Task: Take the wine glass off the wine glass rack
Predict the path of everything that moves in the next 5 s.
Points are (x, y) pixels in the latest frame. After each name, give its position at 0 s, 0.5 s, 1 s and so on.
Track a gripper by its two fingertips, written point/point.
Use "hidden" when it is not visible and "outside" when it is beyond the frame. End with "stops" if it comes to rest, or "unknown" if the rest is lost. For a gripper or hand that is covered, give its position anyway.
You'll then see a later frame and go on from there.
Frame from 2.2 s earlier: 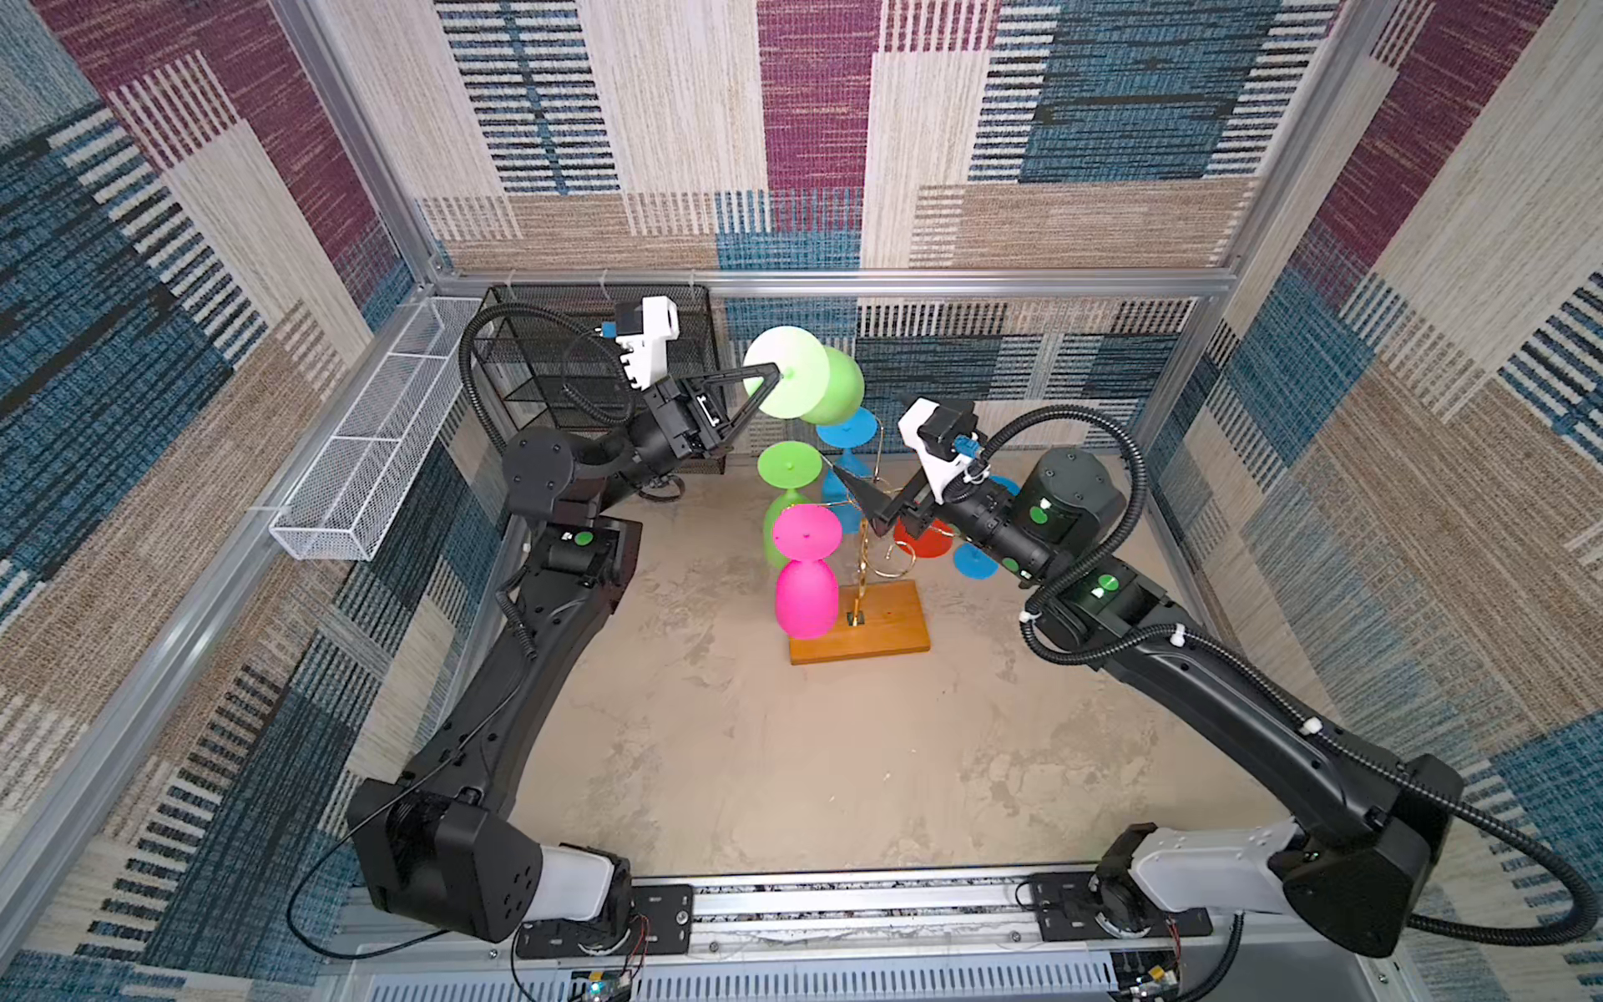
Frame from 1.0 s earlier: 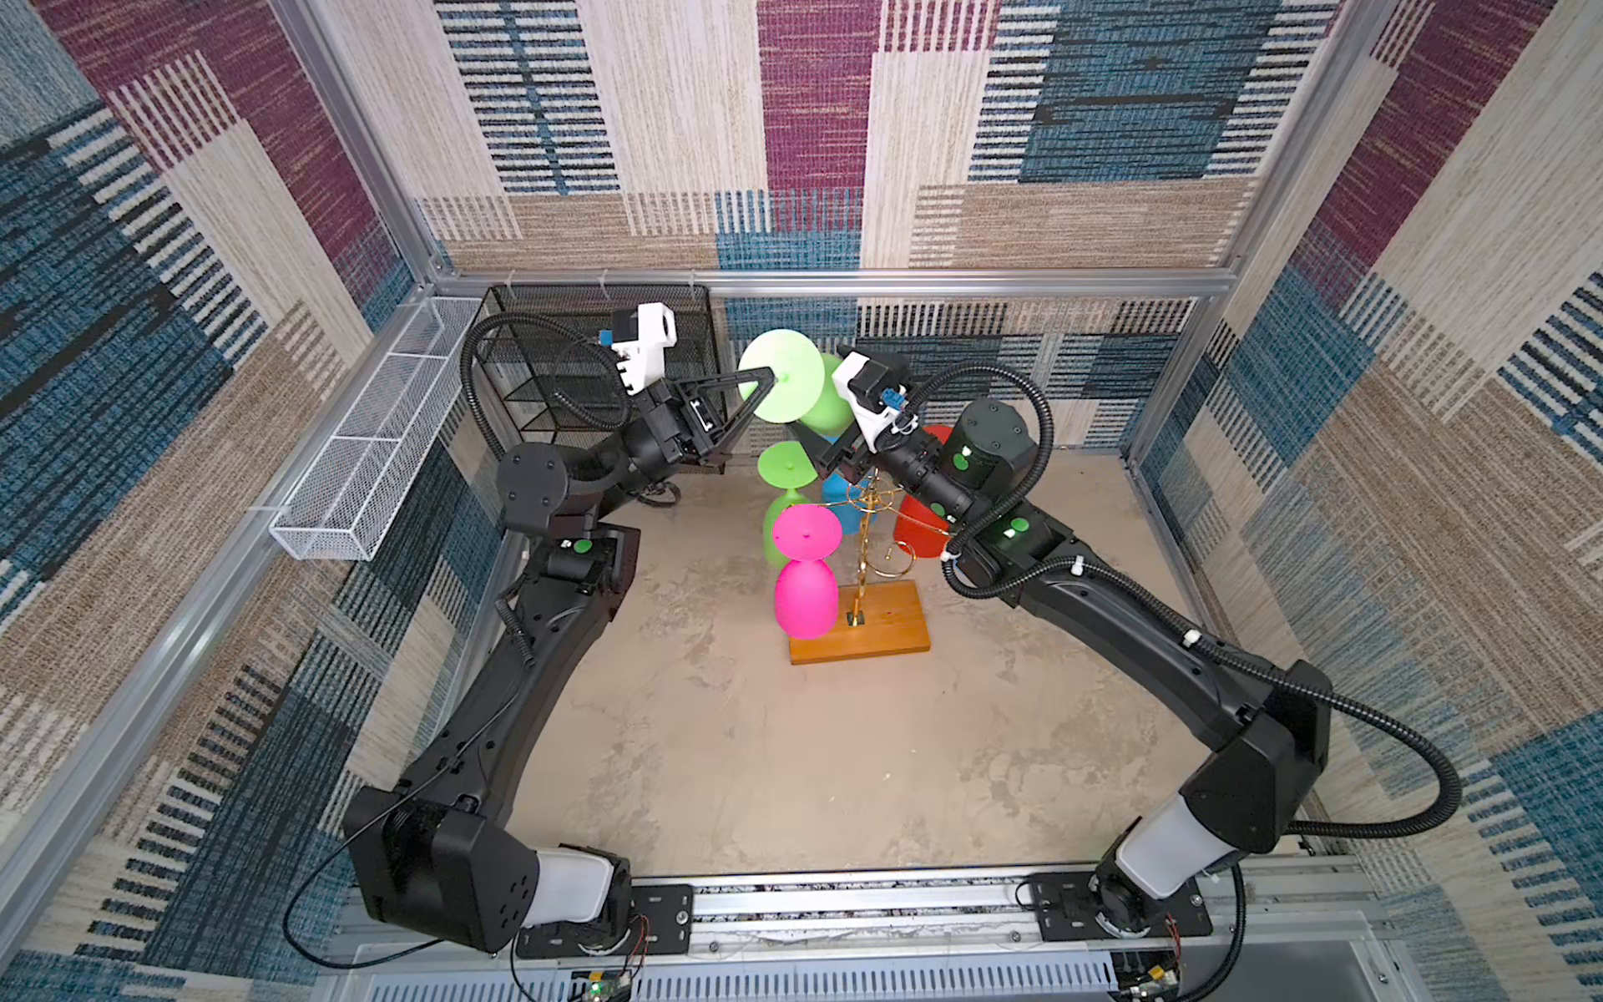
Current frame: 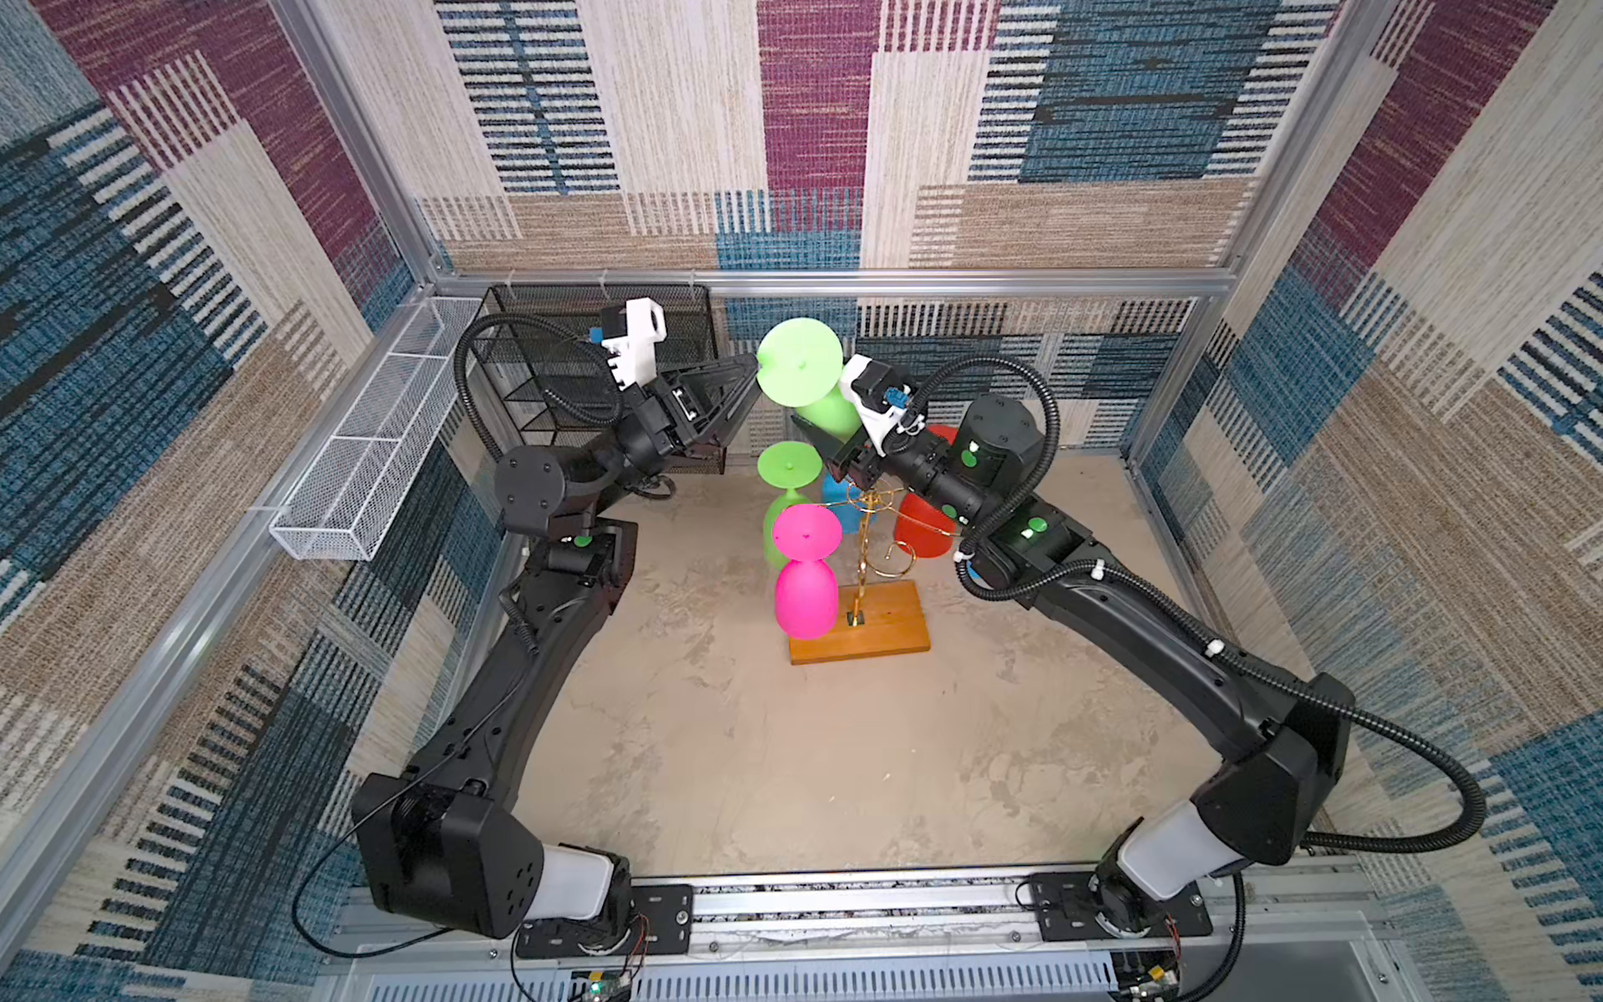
light green wine glass: (814, 381) (845, 379) (857, 391) (834, 406) (827, 416) (823, 426) (825, 427) (817, 434) (809, 441) (811, 451) (817, 436)
robot's left gripper: (766, 369)/(755, 362) (714, 379)/(733, 387) (737, 370)/(768, 403) (758, 366)/(787, 403) (770, 372)/(791, 403) (780, 387)/(782, 391) (768, 383)/(770, 385) (725, 390)/(727, 391) (725, 418)/(727, 419) (730, 428)/(732, 429) (710, 429)/(736, 437)
robot's right gripper: (796, 414)/(843, 362) (834, 404)/(883, 358) (841, 450)/(887, 409) (823, 467)/(865, 427) (817, 478)/(858, 439) (809, 486)/(849, 446) (811, 483)/(866, 429) (954, 419)/(997, 388) (926, 446)/(948, 429) (863, 448)/(876, 438) (861, 431)/(862, 430)

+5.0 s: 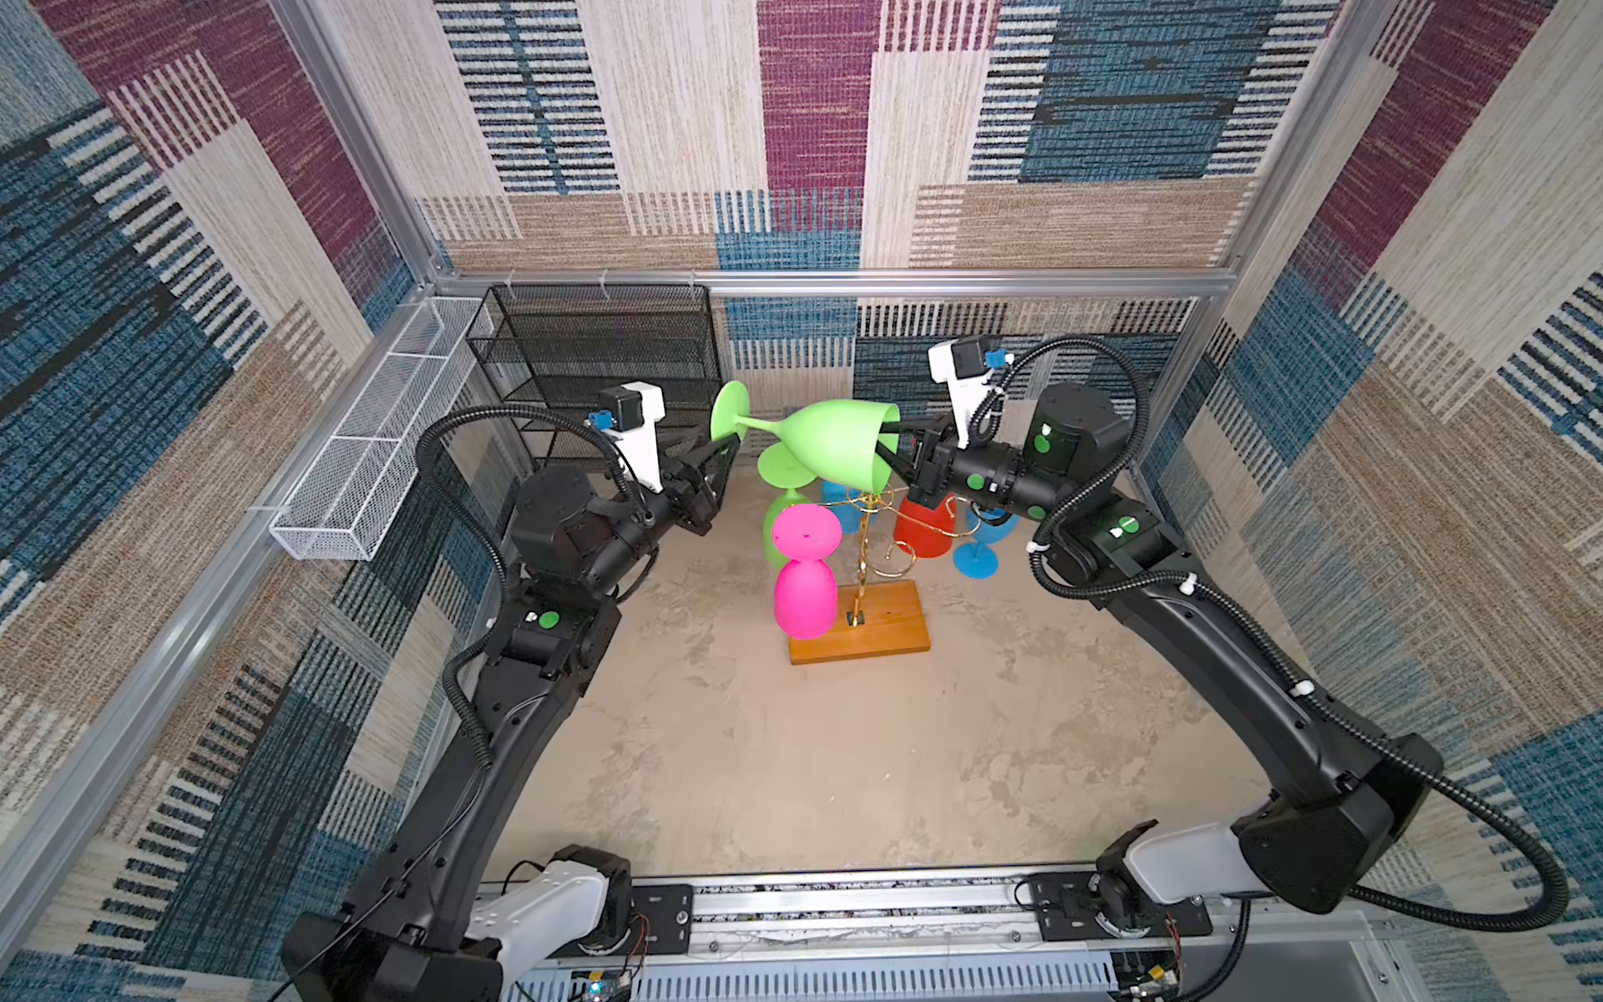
light green wine glass: (817, 436) (979, 368) (1118, 413) (1105, 483) (1087, 546) (1077, 544) (1067, 543) (1059, 541) stops
robot's left gripper: (709, 429)/(736, 437) (617, 446)/(678, 447) (601, 503)/(656, 497) stops
robot's right gripper: (861, 431)/(862, 430) (1036, 359)/(1039, 359) (1164, 419)/(1168, 420) (1146, 479)/(1150, 479) (1127, 552)/(1131, 552) (1109, 557)/(1113, 558) (1097, 551)/(1100, 551) (1090, 542)/(1094, 543) (1084, 543)/(1096, 544) (1073, 532)/(1101, 535) (1078, 509)/(1118, 517)

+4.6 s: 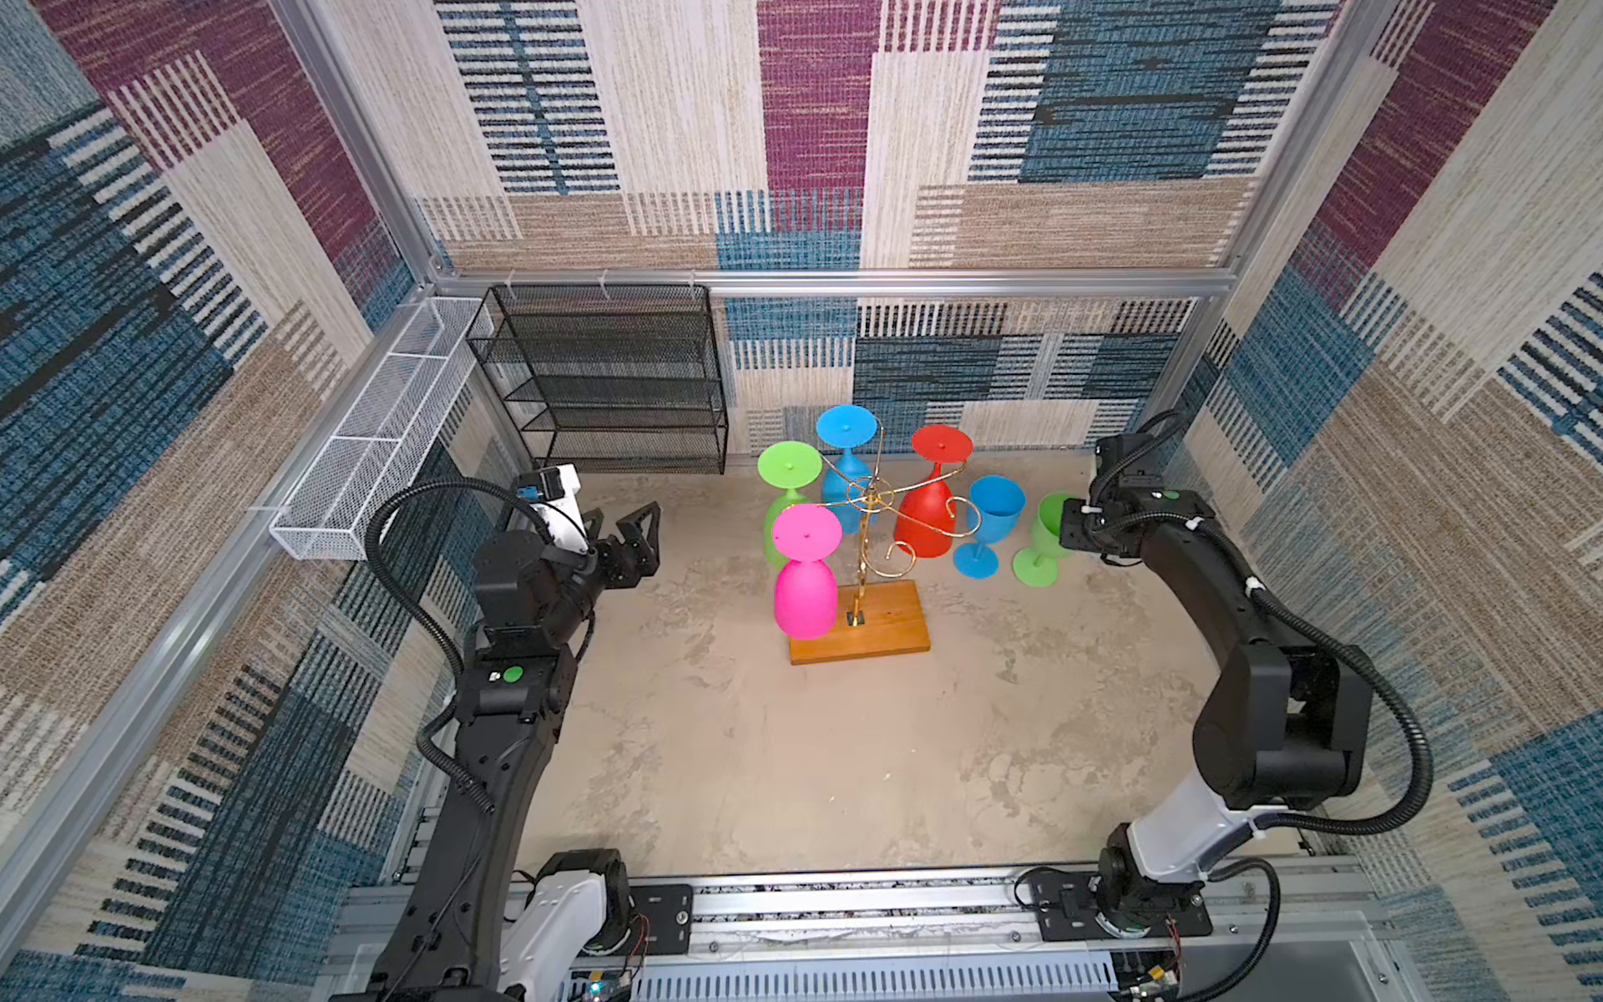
robot's left gripper: (602, 513)/(656, 507) (601, 512)/(655, 507) (601, 511)/(655, 505) (601, 511)/(655, 505) (601, 510)/(655, 505) (622, 504)/(669, 499) (636, 503)/(678, 498) (636, 500)/(677, 498) (646, 502)/(682, 498) (675, 506)/(699, 501) (755, 540)/(775, 531)
robot's right gripper: (1071, 529)/(1101, 533) (1083, 507)/(1126, 515) (1060, 478)/(1135, 482) (1069, 430)/(1151, 427) (1066, 398)/(1149, 389) (1083, 398)/(1167, 386) (1052, 407)/(1128, 390) (1059, 361)/(1140, 343) (1105, 358)/(1188, 342) (1098, 369)/(1176, 354) (1054, 455)/(1133, 446)

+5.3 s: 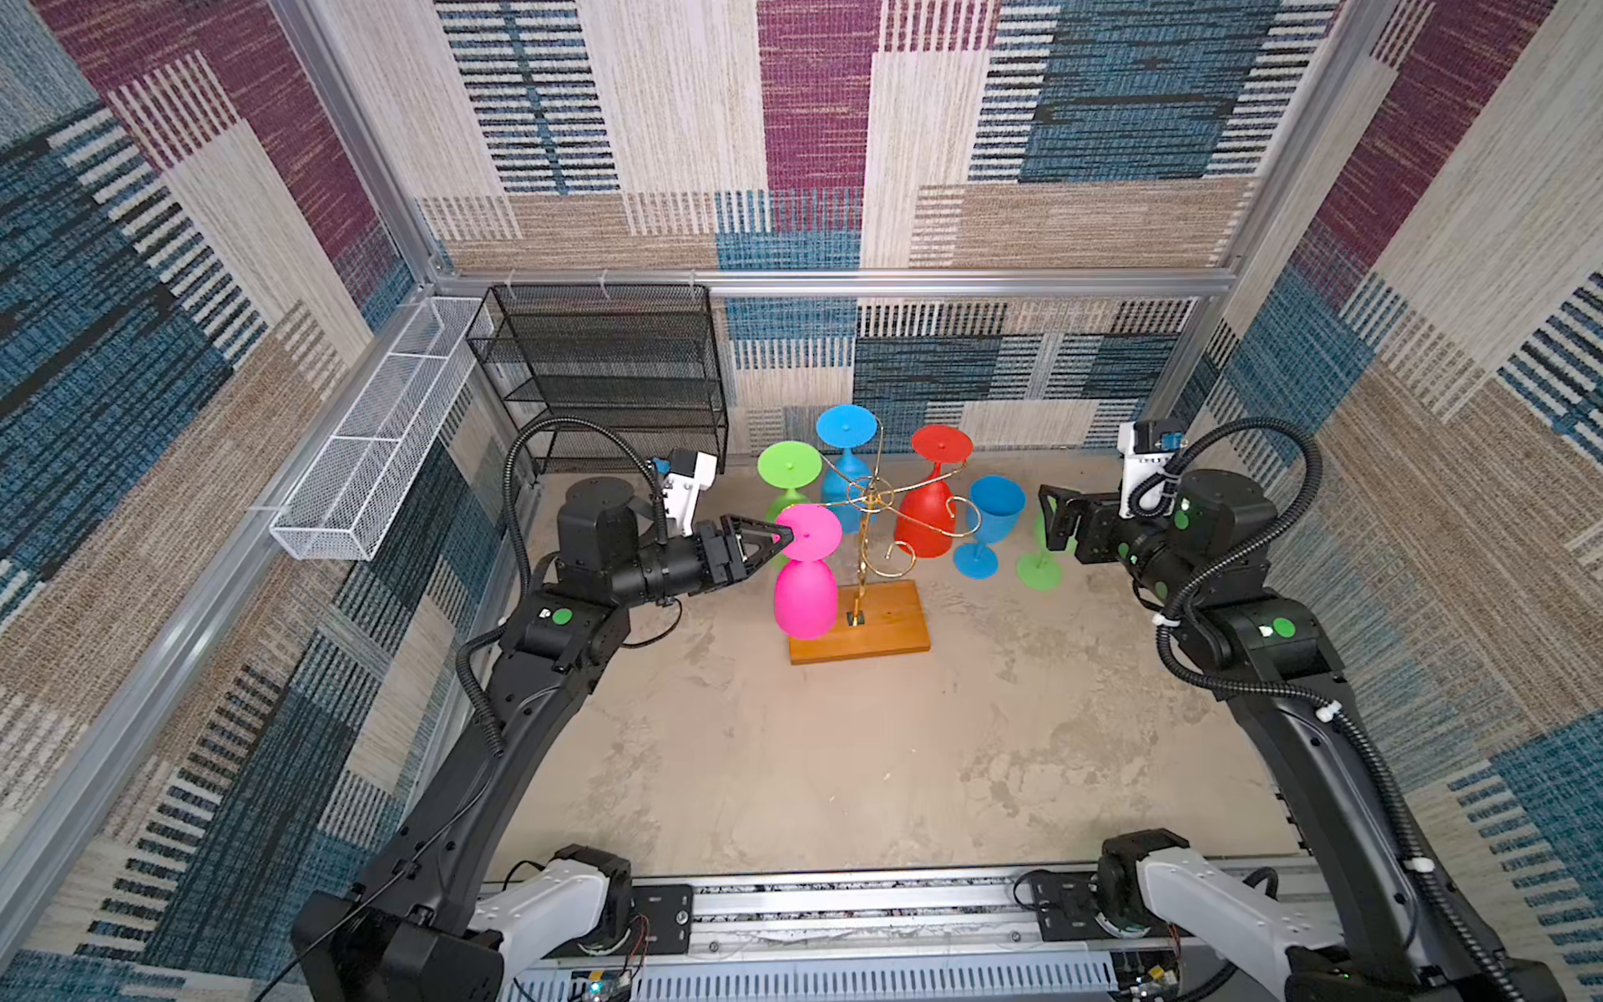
pink wine glass: (806, 574) (806, 574) (805, 564) (802, 548) (806, 544) (810, 542) (812, 539) (807, 533) (801, 526) (801, 523) (815, 532)
green wine glass: (792, 509) (792, 509) (793, 503) (796, 490) (793, 488) stops
robot's left gripper: (773, 543)/(792, 535) (781, 543)/(792, 538) (783, 541)/(789, 539) (784, 540)/(786, 539) (788, 536)/(789, 535) (793, 530)/(794, 530) (796, 529)/(797, 528) (783, 541)/(783, 540) (775, 527)/(776, 527) (784, 515)/(784, 514) (802, 522)/(802, 522)
robot's right gripper: (1044, 489)/(1120, 485) (1033, 496)/(1107, 493) (1030, 499)/(1102, 497) (1028, 499)/(1099, 497) (1024, 500)/(1094, 497) stops

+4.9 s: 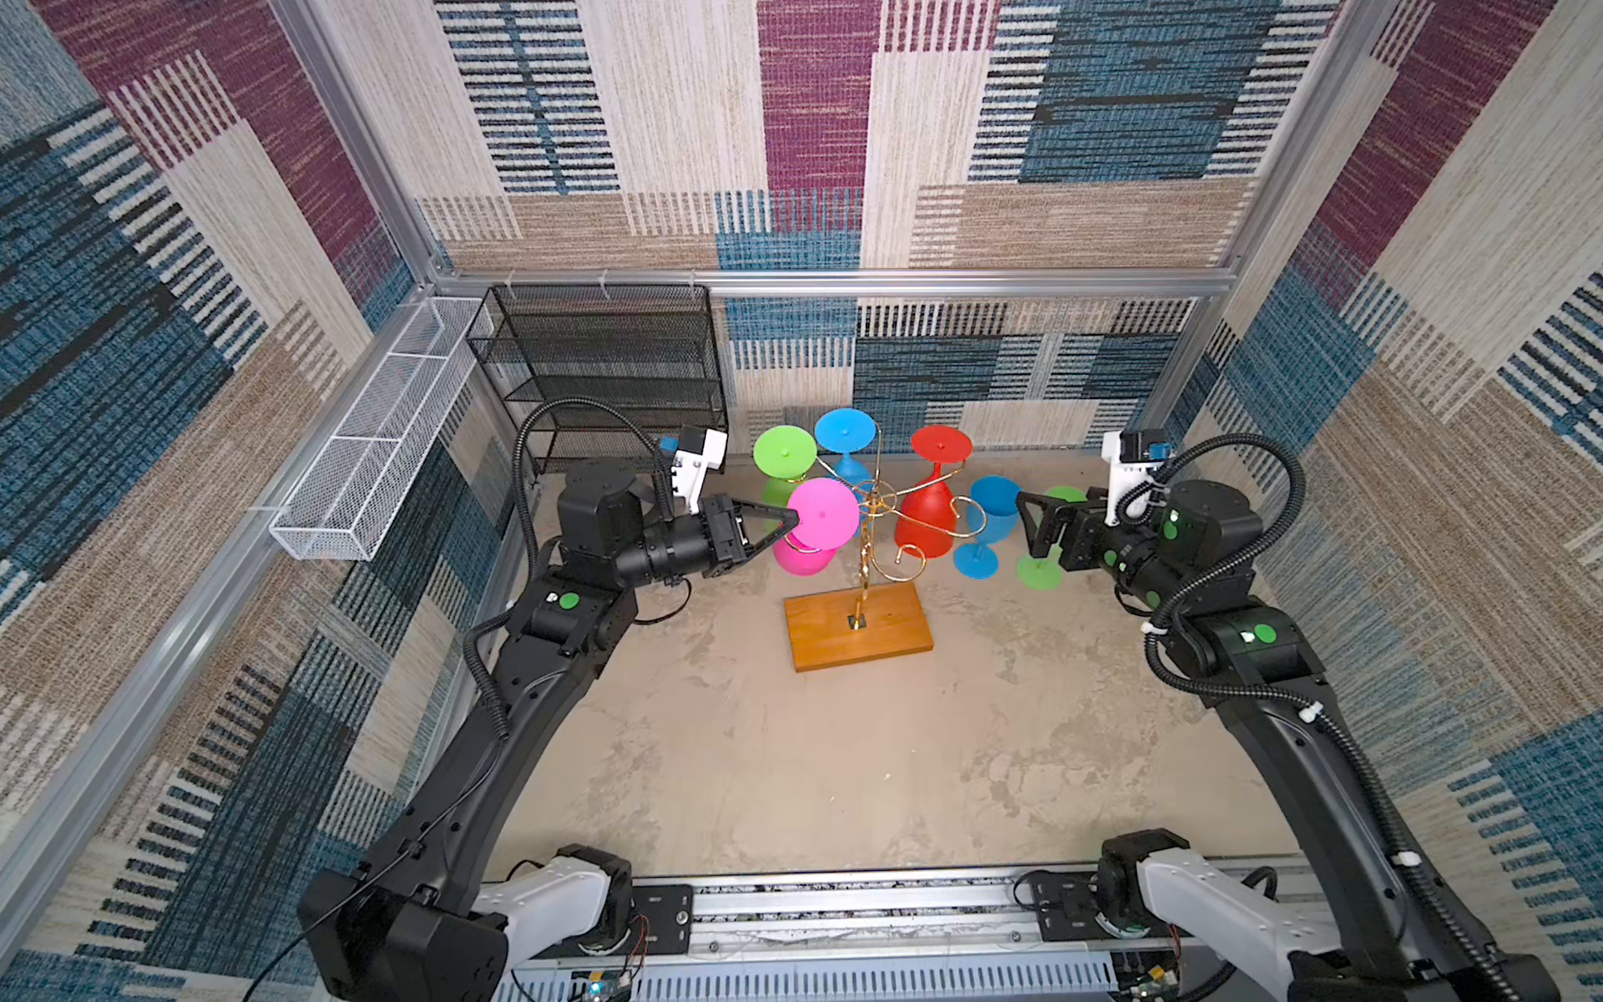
green wine glass: (786, 476) (779, 496) (776, 498) (783, 493) (788, 490) (785, 498) (788, 500) stops

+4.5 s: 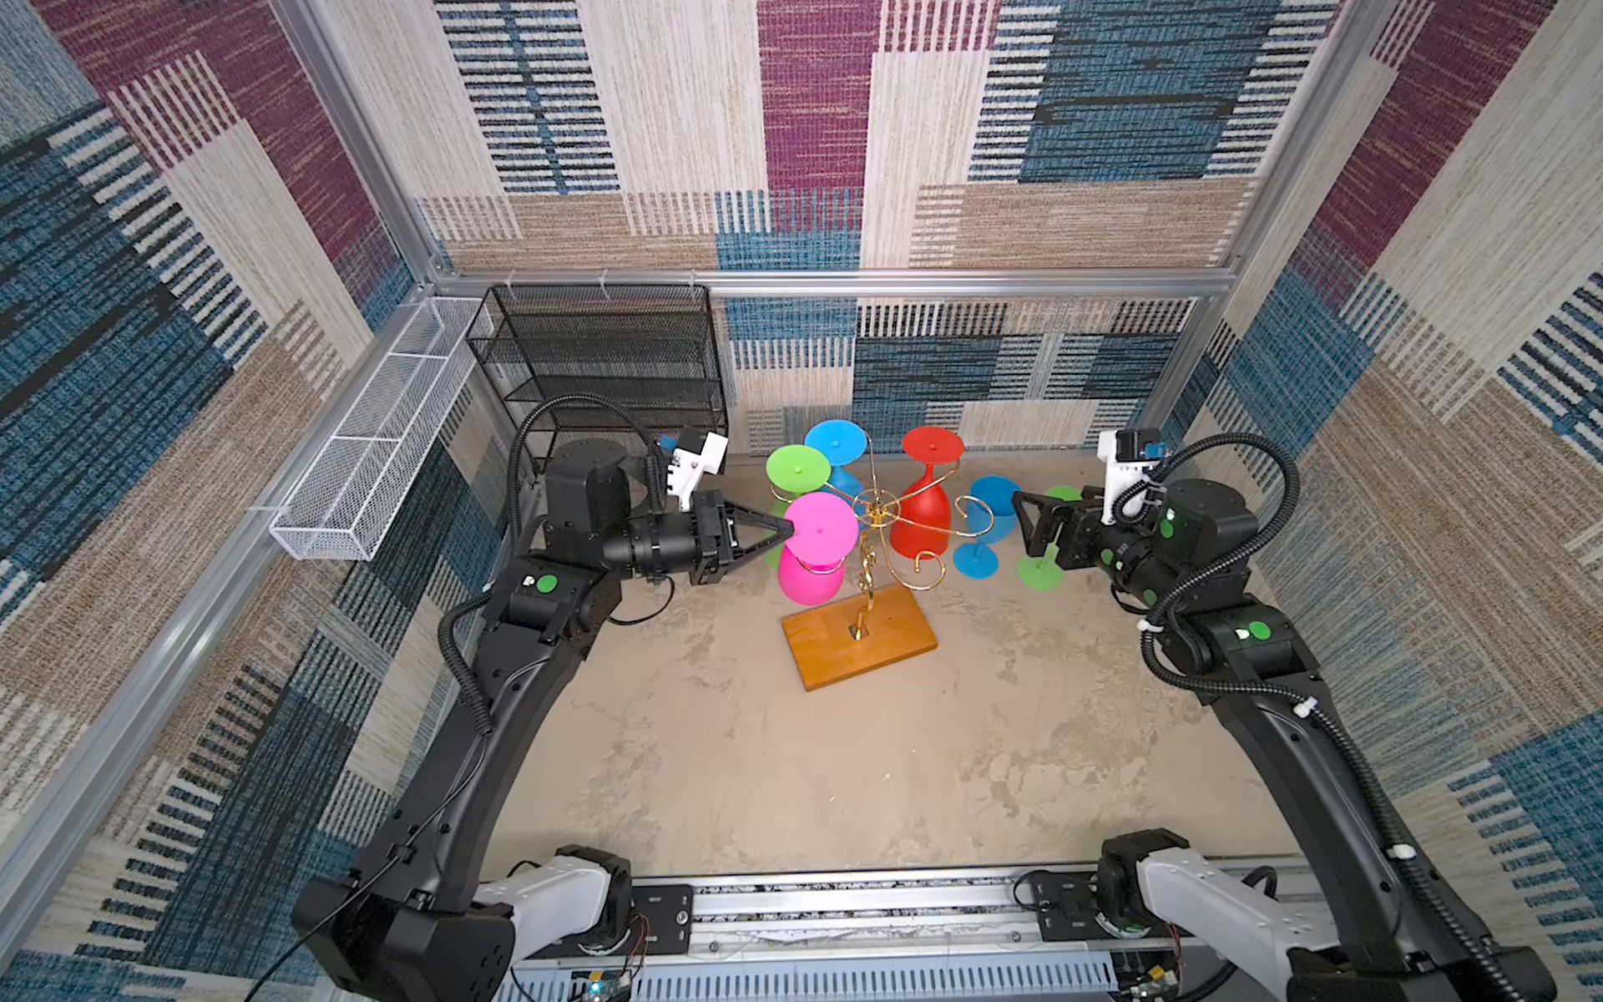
pink wine glass: (817, 551) (823, 553) (830, 555) (836, 556) (842, 557) (848, 575) (839, 599) (789, 596) (735, 573) (689, 498) (703, 417)
robot's left gripper: (792, 530)/(793, 530) (799, 534)/(800, 534) (808, 536)/(808, 535) (819, 541)/(819, 540) (821, 542)/(821, 541) (825, 552)/(826, 552) (815, 578)/(816, 577) (772, 594)/(773, 593) (712, 570)/(712, 570) (651, 500)/(651, 500) (629, 399)/(629, 398)
robot's right gripper: (1015, 496)/(1081, 492) (1015, 496)/(1081, 492) (1015, 497)/(1081, 492) (1015, 497)/(1081, 492) (1013, 499)/(1079, 494) (1013, 499)/(1078, 495) (1013, 499)/(1078, 495) (1015, 499)/(1081, 494) (1007, 500)/(1070, 487) (962, 501)/(1023, 464) (857, 497)/(914, 429)

